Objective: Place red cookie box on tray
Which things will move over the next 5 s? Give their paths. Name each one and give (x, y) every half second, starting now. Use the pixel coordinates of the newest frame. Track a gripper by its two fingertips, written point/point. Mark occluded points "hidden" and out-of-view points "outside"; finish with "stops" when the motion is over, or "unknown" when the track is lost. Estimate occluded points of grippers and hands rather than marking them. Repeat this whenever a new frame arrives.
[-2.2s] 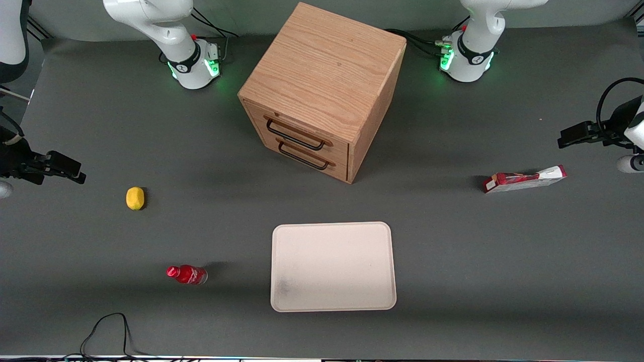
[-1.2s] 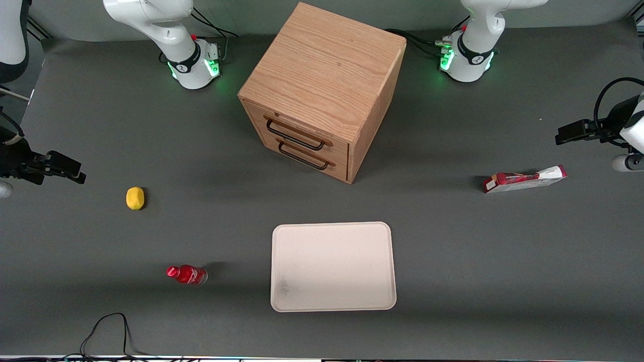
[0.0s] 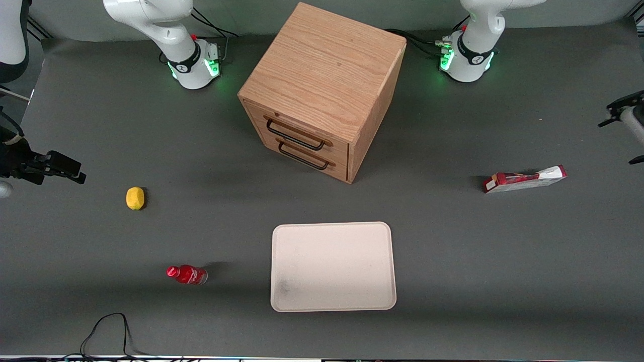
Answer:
red cookie box: (525, 179) (525, 179) (525, 179) (525, 179) (525, 179) (525, 179) (525, 179) (526, 181) (548, 179) (573, 176) (553, 189)
gripper: (603, 126)/(632, 160) (597, 111)/(618, 145) (564, 129)/(577, 161) (544, 158)/(551, 187) (538, 168)/(544, 196) (535, 169)/(539, 196) (531, 176)/(532, 186) (531, 181)/(531, 182) (564, 173)/(564, 175) (610, 167)/(610, 168) (582, 177)/(582, 178)

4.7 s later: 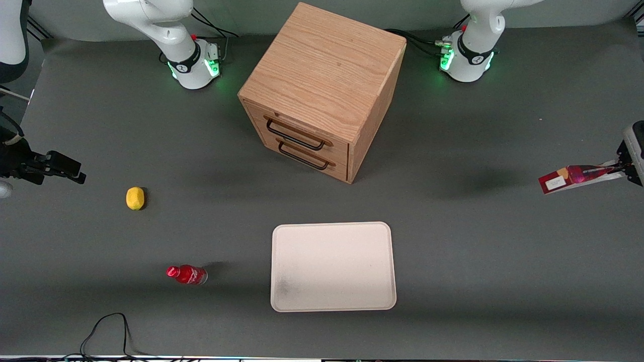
red cookie box: (586, 175) (522, 203) (457, 231) (404, 259) (395, 271) (387, 270) (385, 268) stops
gripper: (610, 169)/(610, 171) (540, 185)/(541, 187) (457, 215)/(458, 216) (404, 253)/(405, 253) (394, 266)/(395, 266) (387, 264)/(388, 264) (383, 261)/(384, 261) (375, 258)/(396, 258) (399, 244)/(431, 243) (487, 193)/(524, 195) (557, 143)/(599, 142)

